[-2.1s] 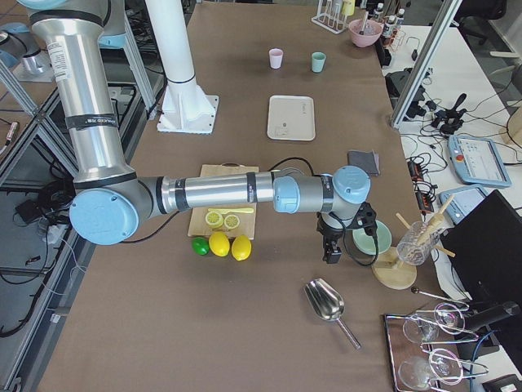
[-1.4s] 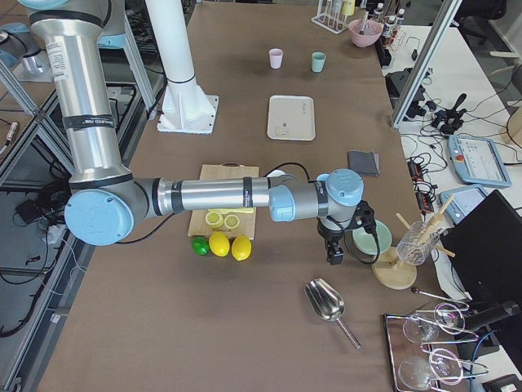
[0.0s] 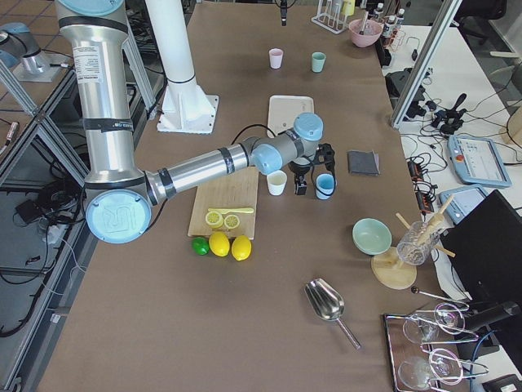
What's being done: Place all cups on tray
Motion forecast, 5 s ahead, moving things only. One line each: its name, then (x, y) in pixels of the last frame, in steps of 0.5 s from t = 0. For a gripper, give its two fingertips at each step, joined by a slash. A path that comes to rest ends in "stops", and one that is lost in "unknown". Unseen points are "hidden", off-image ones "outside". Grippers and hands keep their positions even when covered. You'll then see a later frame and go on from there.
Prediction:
pink cup: (276, 58) (276, 58) (276, 58) (276, 58) (276, 58) (276, 58) (278, 60) (281, 64) (280, 83) (280, 92) (281, 97)
cream cup: (277, 183) (277, 183) (277, 183) (280, 165) (284, 141) (284, 128) (283, 124) stops
robot's left gripper: (284, 15)/(284, 21) (281, 22)/(280, 28) (279, 23)/(279, 30) (275, 30)/(274, 36) (275, 38)/(274, 44) (276, 44)/(275, 48) (275, 50)/(275, 51) (281, 55)/(281, 55) (280, 74)/(280, 74) (280, 86)/(280, 86) (281, 85)/(281, 89)
robot's right gripper: (293, 171)/(297, 192) (281, 174)/(285, 192) (279, 185)/(283, 200) (282, 175)/(283, 176) (288, 143)/(288, 144) (286, 128)/(286, 128) (282, 128)/(282, 128) (283, 124)/(284, 125) (295, 121)/(295, 132) (309, 143)/(311, 162) (325, 176)/(327, 196)

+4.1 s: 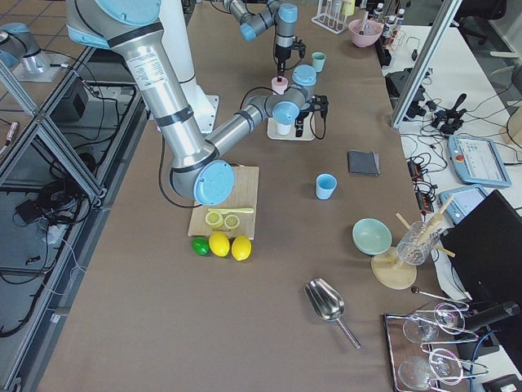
pink cup: (280, 87) (280, 93) (281, 97) stops
green cup: (318, 62) (318, 62) (318, 62) (318, 62) (318, 62) (318, 62) (318, 63) (319, 65) (319, 67) (311, 81) (305, 93)
blue cup: (325, 186) (325, 186) (325, 185) (325, 180) (325, 175) (320, 156) (312, 132) (307, 129) (302, 126) stops
robot's left gripper: (279, 78)/(279, 78) (280, 87)/(280, 87) (282, 83)/(282, 89) (291, 73)/(292, 82) (304, 52)/(304, 61) (314, 35)/(312, 45) (319, 43)/(318, 52) (317, 51)/(317, 55) (318, 59)/(318, 59) (311, 76)/(311, 77) (302, 88)/(302, 89)
robot's right gripper: (298, 122)/(298, 136) (313, 151)/(315, 170) (326, 180)/(328, 199) (322, 187)/(324, 203) (322, 189)/(322, 193) (322, 157)/(322, 158) (308, 133)/(308, 134) (299, 129)/(299, 130) (299, 122)/(299, 129) (308, 116)/(306, 133) (311, 122)/(309, 139)

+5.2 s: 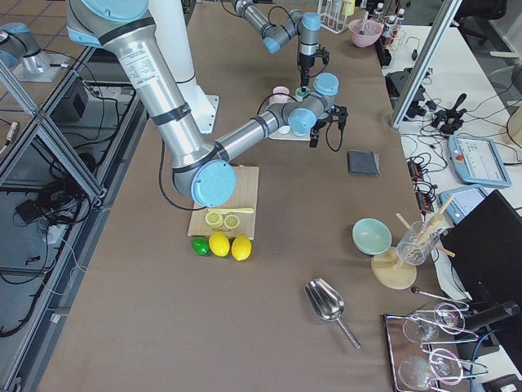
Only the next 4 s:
robot's left gripper: (303, 83)/(303, 88) (312, 46)/(310, 54) (314, 10)/(310, 18) outside/(299, 2) stops
robot's right gripper: (314, 128)/(312, 146) (320, 156)/(321, 176) (321, 188)/(324, 211) (317, 214)/(322, 238) (313, 224)/(318, 248) (312, 226)/(318, 251) stops

